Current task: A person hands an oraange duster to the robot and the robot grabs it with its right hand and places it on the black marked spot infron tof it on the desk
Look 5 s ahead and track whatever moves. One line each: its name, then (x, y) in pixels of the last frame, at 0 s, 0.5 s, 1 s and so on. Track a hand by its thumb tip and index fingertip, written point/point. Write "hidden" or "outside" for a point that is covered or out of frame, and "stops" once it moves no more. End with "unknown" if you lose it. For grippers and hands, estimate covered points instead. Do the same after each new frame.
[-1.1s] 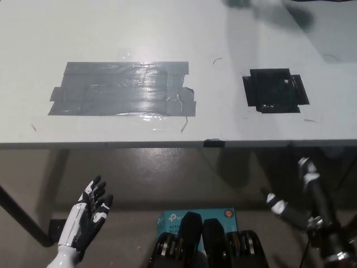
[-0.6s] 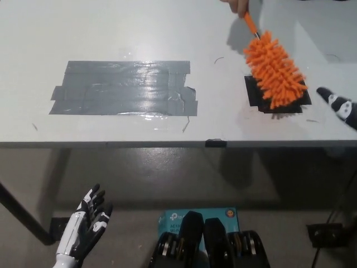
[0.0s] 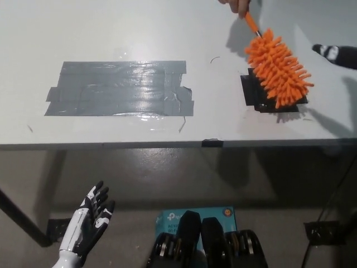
orange duster: (276, 63) (289, 47) (278, 53) (285, 63) (294, 62) (315, 39) (320, 37) (294, 69) (284, 84) (285, 89) (286, 90)
left robot hand: (113, 202)/(102, 181) (115, 196)/(104, 175) (115, 194)/(105, 174) (116, 198)/(106, 175) (121, 201)/(110, 177) (124, 204)/(112, 179) (122, 206)/(111, 180) (120, 208)/(111, 181) (118, 208)/(110, 181) (116, 208)/(109, 181) (113, 201)/(111, 180)
right robot hand: (313, 47)/(356, 8) (265, 50)/(295, 3) (258, 75)/(276, 33) (276, 86)/(284, 51) (287, 79)/(295, 52) (302, 58)/(317, 19) (306, 57)/(325, 18) (286, 83)/(297, 57) (268, 93)/(279, 59) (272, 74)/(289, 24) (287, 76)/(311, 13)
human hand: (248, 9)/(242, 16) outside (248, 1)/(244, 7) (255, 12)/(251, 19) (261, 17)/(257, 23) outside outside outside outside outside outside

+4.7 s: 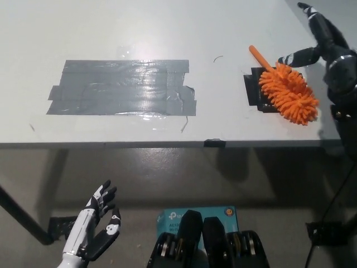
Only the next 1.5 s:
left robot hand: (116, 208)/(109, 180) (111, 197)/(112, 179) (111, 186)/(116, 172) (112, 183)/(118, 168)
right robot hand: (279, 60)/(298, 4) (293, 87)/(320, 19) (296, 169)/(327, 92) (266, 218)/(297, 156)

